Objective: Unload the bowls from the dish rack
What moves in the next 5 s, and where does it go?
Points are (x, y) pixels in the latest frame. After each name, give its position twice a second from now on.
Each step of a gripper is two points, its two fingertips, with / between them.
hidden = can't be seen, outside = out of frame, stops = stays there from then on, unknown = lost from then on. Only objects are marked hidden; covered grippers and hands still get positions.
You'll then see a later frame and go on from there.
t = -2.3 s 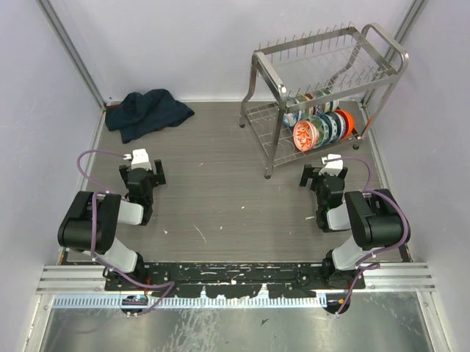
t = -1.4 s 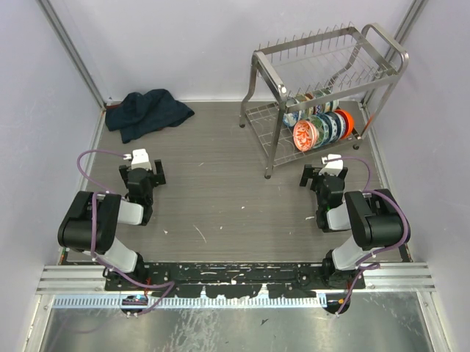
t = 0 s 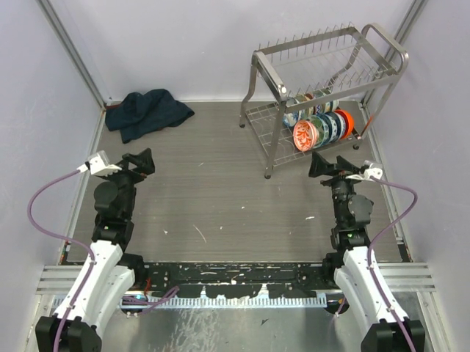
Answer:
metal dish rack: (317, 94) (317, 94) (317, 94) (317, 94) (317, 94) (317, 94) (317, 94) (317, 94) (306, 96) (291, 100) (281, 101)
orange and white patterned bowl: (305, 136) (305, 136) (305, 136) (305, 136) (305, 136) (305, 136) (305, 136) (305, 136) (292, 137) (276, 141) (266, 142)
robot's left gripper: (128, 158)/(148, 148) (135, 159)/(152, 152) (148, 159)/(165, 151) (151, 161)/(170, 154) (155, 161)/(174, 156) (155, 161)/(175, 156) (155, 162)/(175, 157) (153, 162)/(173, 157) (148, 163)/(169, 158) (142, 166)/(164, 160) (132, 167)/(155, 159)
robot's right gripper: (315, 152)/(337, 156) (306, 154)/(327, 157) (313, 153)/(336, 161) (311, 157)/(333, 165) (279, 160)/(303, 160) (266, 158)/(291, 154) (262, 152)/(287, 147) (248, 150)/(273, 143) (232, 147)/(257, 139) (207, 151)/(231, 141) (185, 147)/(209, 139)

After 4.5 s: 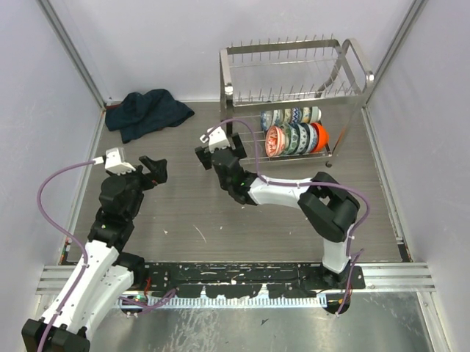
metal dish rack: (291, 100) (281, 101) (270, 103) (269, 103) (269, 103) (269, 103) (269, 103) (269, 103) (269, 103) (271, 105) (276, 109)
orange and white patterned bowl: (275, 141) (266, 142) (257, 144) (256, 144) (256, 144) (256, 144) (256, 144) (256, 144) (256, 144) (257, 145) (261, 150)
robot's left gripper: (143, 166)/(164, 160) (133, 167)/(156, 159) (120, 174)/(144, 163) (124, 173)/(147, 162) (153, 163)/(173, 157) (174, 159)/(195, 157) (181, 159)/(202, 158) (185, 151)/(207, 151) (190, 143)/(213, 145) (190, 140)/(213, 142) (194, 135)/(216, 138)
robot's right gripper: (207, 151)/(231, 141) (185, 147)/(209, 139) (182, 150)/(207, 142) (208, 157)/(235, 150) (271, 154)/(302, 157) (318, 151)/(346, 162) (316, 145)/(343, 155) (320, 138)/(345, 150) (331, 135)/(351, 152) (335, 138)/(353, 157) (340, 148)/(359, 168)

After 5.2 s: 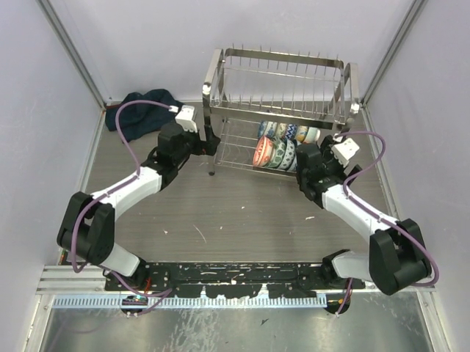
robot's left gripper: (197, 135)/(219, 138) (204, 132)/(225, 136) (192, 134)/(214, 138) (188, 145)/(209, 148) (206, 158)/(227, 164) (233, 161)/(253, 167) (246, 161)/(265, 165) (241, 154)/(261, 158) (232, 155)/(253, 160) (209, 155)/(231, 157) (199, 155)/(221, 157)
robot's right gripper: (343, 151)/(361, 171) (350, 151)/(369, 174) (336, 149)/(359, 167) (317, 146)/(343, 161) (321, 153)/(348, 167) (309, 158)/(336, 166) (310, 160)/(337, 166) (308, 151)/(339, 159) (324, 155)/(356, 167) (329, 158)/(359, 171) (319, 160)/(347, 171)

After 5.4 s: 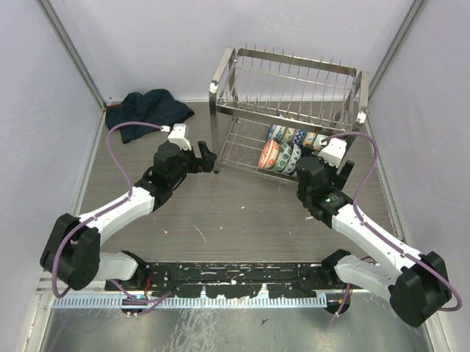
metal dish rack: (285, 114) (285, 114) (281, 111) (275, 105) (273, 103) stops
orange and white patterned bowl: (269, 154) (269, 154) (266, 151) (262, 145) (260, 143) stops
robot's left gripper: (194, 154)/(215, 155) (200, 152)/(220, 154) (200, 146)/(220, 148) (194, 140)/(214, 141) (189, 135)/(209, 135) (191, 143)/(211, 144) (210, 153)/(230, 157) (224, 147)/(244, 152) (244, 137)/(261, 142) (252, 134)/(264, 138) (255, 134)/(264, 136)
robot's right gripper: (316, 156)/(343, 168) (313, 154)/(339, 165) (314, 150)/(339, 163) (307, 145)/(331, 156) (300, 139)/(324, 150) (304, 141)/(330, 152) (303, 150)/(330, 158) (312, 154)/(340, 163) (322, 156)/(349, 166) stops

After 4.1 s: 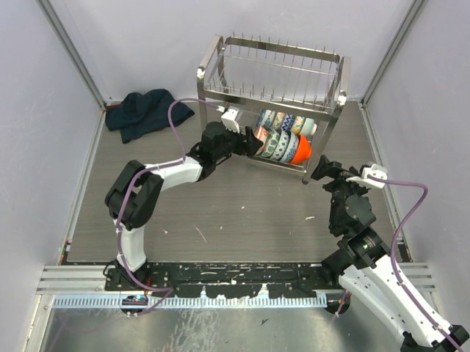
robot's left gripper: (247, 138)/(262, 142) (254, 134)/(265, 138) (254, 135)/(263, 137) (251, 140)/(259, 141) (252, 140)/(258, 141) stops

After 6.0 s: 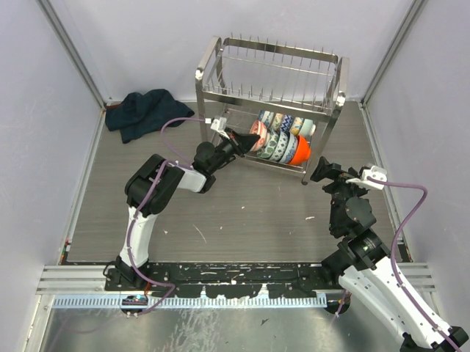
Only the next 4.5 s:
orange and white patterned bowl: (258, 136) (258, 128) (251, 131) (238, 147) (195, 160) (170, 156) (168, 136) (172, 132) hidden hidden
robot's left gripper: (258, 134)/(258, 134) (257, 128)/(257, 128) (249, 131)/(249, 131) (239, 148)/(239, 148) (201, 161)/(201, 161) (178, 156)/(178, 156) (179, 131)/(179, 131) (179, 133)/(179, 133) (182, 131)/(182, 131) (181, 131)/(183, 131)

